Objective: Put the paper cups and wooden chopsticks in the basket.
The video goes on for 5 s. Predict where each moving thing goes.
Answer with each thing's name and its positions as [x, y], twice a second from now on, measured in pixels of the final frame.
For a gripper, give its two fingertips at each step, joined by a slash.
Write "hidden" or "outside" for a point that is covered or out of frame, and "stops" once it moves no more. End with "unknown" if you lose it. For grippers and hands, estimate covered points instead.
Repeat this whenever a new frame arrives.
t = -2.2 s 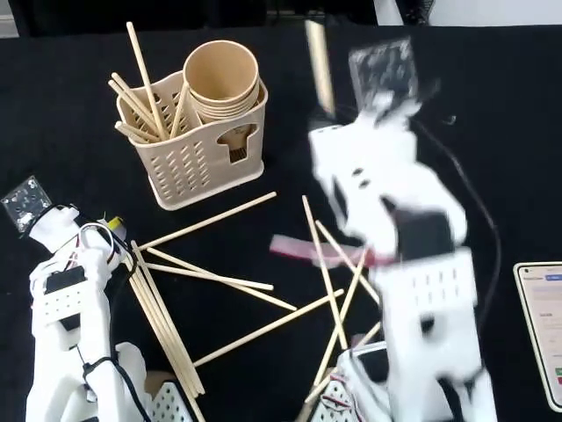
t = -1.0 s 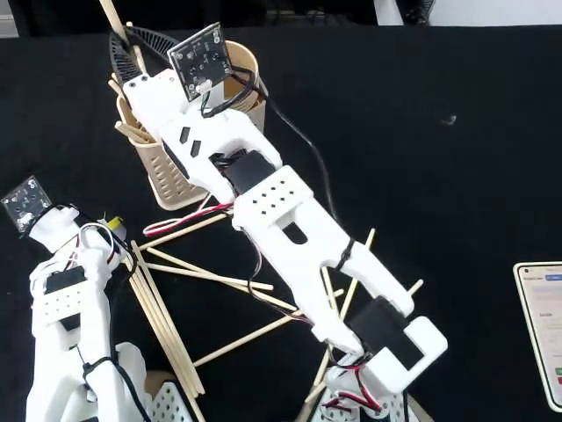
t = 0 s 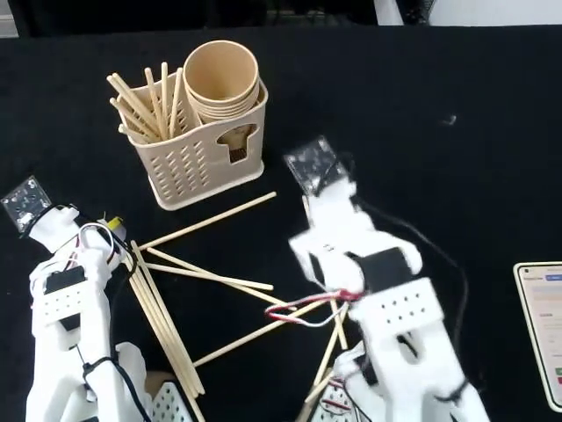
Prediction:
wooden chopstick: [324, 271] [324, 271] [320, 248] [314, 211] [307, 174] [285, 262] [268, 331] [268, 332] [269, 340] [271, 347] [272, 350]
wooden chopstick: [221, 279] [221, 279] [221, 279] [221, 279] [221, 279] [221, 279] [221, 279] [221, 279] [215, 286] stops
wooden chopstick: hidden [366, 285] hidden hidden hidden hidden hidden hidden [334, 316] [336, 316] hidden
wooden chopstick: [198, 274] [198, 274] [198, 274] [198, 274] [198, 274] [197, 276] [197, 278] [197, 278] [196, 284] stops
wooden chopstick: [344, 307] [344, 307] [348, 312] [354, 320] [361, 329] stops
wooden chopstick: [364, 341] [364, 341] [361, 344] [357, 348] [352, 353] stops
right gripper: [314, 227]/[341, 216] [314, 253]/[341, 243] [311, 235]/[334, 226] [306, 187]/[323, 181] [300, 139]/[312, 135] [293, 211]/[305, 197] [288, 277]/[299, 255] [289, 319]/[293, 295] [287, 325]/[290, 308] [287, 320]/[290, 302] [288, 322]/[291, 300]

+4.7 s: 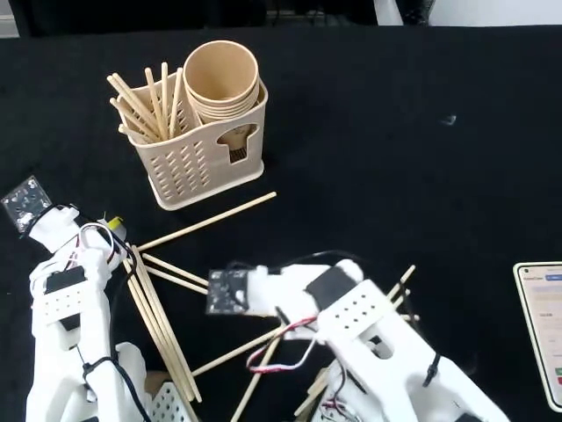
wooden chopstick: [271, 348] [272, 351] [273, 354] [274, 355] [271, 355] [258, 352] [251, 344] [260, 307] [271, 286] [276, 288] [276, 286]
wooden chopstick: [266, 337] [266, 337] [265, 337] [265, 337] [265, 338] [264, 336] [259, 326] [233, 286] [248, 269] [299, 280] [299, 280]
wooden chopstick: [337, 316] hidden hidden hidden [335, 320] hidden hidden hidden hidden hidden [341, 304]
wooden chopstick: [195, 288] [195, 288] [195, 288] [195, 288] [195, 288] [195, 287] [195, 286] [197, 278] stops
right gripper: [288, 318]/[292, 295] [288, 325]/[290, 303] [288, 332]/[289, 310] [288, 336]/[288, 315] [287, 334]/[287, 319] [279, 327]/[280, 319] [267, 323]/[268, 315] [285, 301]/[289, 286] [300, 288]/[306, 268] [299, 290]/[306, 268] [291, 287]/[299, 266]

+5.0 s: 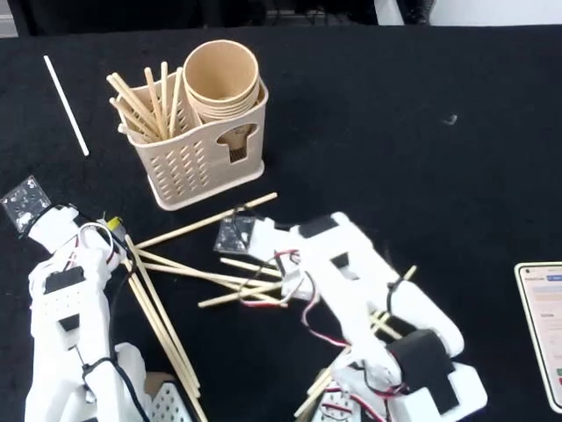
wooden chopstick: [276, 286] [299, 284] [299, 284] [299, 284] [299, 281] [299, 275] [302, 280] [250, 238] [145, 79] [145, 93] [145, 107]
wooden chopstick: [299, 280] [271, 267] [239, 222] [262, 239] [291, 262] [300, 261] [300, 275] [252, 232] [149, 76] [149, 91] [149, 106]
wooden chopstick: [341, 304] [346, 316] [346, 316] [346, 316] [346, 316] [346, 316] [346, 316] hidden [346, 316] stops
wooden chopstick: [198, 274] [186, 231] stops
right gripper: [291, 287]/[299, 266] [290, 276]/[292, 268] [263, 238]/[268, 231] [280, 253]/[285, 246] [299, 276]/[306, 264] [301, 280]/[310, 262] [301, 281]/[306, 273] [265, 247]/[270, 238] [138, 90]/[154, 75] [193, 166]/[208, 149] [248, 242]/[262, 224]

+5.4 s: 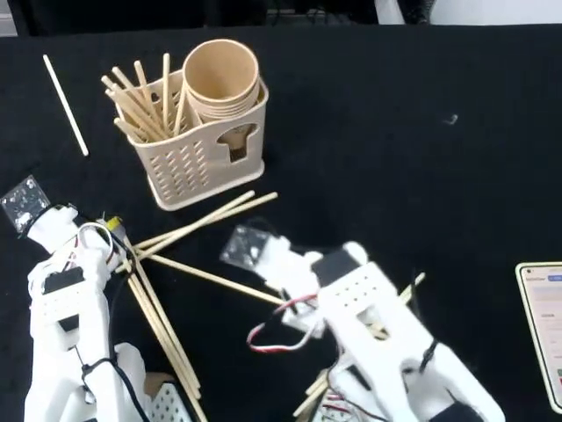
wooden chopstick: [212, 277] [212, 277] [212, 277] [212, 277] [216, 272] [218, 266] [198, 151] [157, 71] [148, 82] [145, 116] [145, 124]
wooden chopstick: [346, 316] hidden hidden hidden [253, 280] [268, 281] [215, 167] [163, 76] [150, 85] [146, 120] [145, 128]
wooden chopstick: [186, 231] [186, 231] [186, 231] [186, 231] [187, 231] [184, 217] stops
right gripper: [292, 303]/[306, 283] [267, 299]/[279, 279] [241, 295]/[253, 275] [215, 290]/[227, 271] [226, 278]/[229, 270] [237, 276]/[241, 267] [215, 178]/[227, 171] [147, 61]/[161, 54] [132, 54]/[154, 42] [130, 74]/[162, 57] [236, 154]/[267, 143]

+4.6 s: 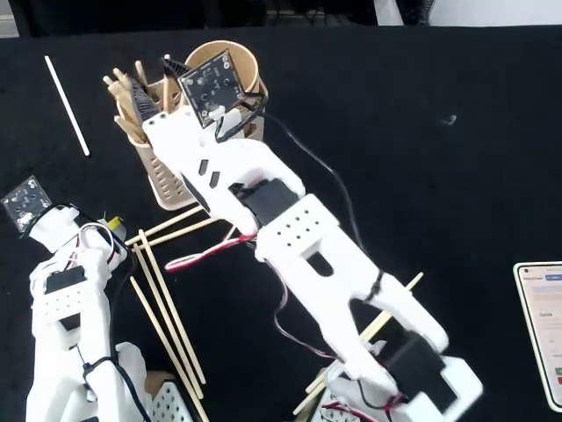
wooden chopstick: [364, 332] [364, 332] [364, 332] [364, 332] [364, 332] [354, 329] [323, 310] [294, 280] [294, 276] [292, 271] [286, 280]
wooden chopstick: [352, 353] [352, 353] [352, 353] [352, 353] [352, 353] [342, 343] [310, 311] [280, 274] [282, 266] [287, 260] [288, 267]
right gripper: [129, 78]/[163, 60] [262, 173]/[292, 164] [395, 268]/[421, 268] [398, 308]/[405, 285] [387, 324]/[392, 304] [382, 325]/[383, 316] [368, 319]/[369, 310] [324, 287]/[329, 274] [279, 269]/[287, 252] [255, 259]/[262, 245] [254, 264]/[261, 251]

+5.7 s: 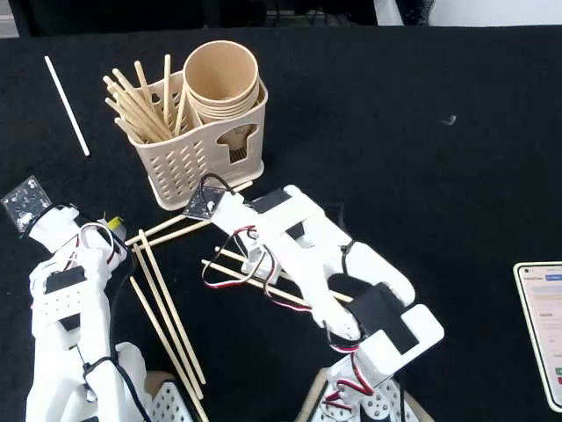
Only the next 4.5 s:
wooden chopstick: [278, 293] [278, 293] [279, 290] [285, 291] [295, 298] [299, 301] [288, 306] [281, 309] [282, 305] [283, 303]
wooden chopstick: [290, 277] [294, 278] [293, 281] [292, 286] [280, 273] [285, 287] [294, 292] [297, 295] [294, 302] [292, 306]
right gripper: [254, 271]/[261, 258] [251, 276]/[260, 258] [247, 280]/[254, 265] [249, 280]/[254, 269] [255, 268]/[260, 260] [256, 283]/[264, 268] [253, 285]/[264, 268] [249, 285]/[260, 270] [244, 291]/[253, 276] [241, 294]/[249, 280]

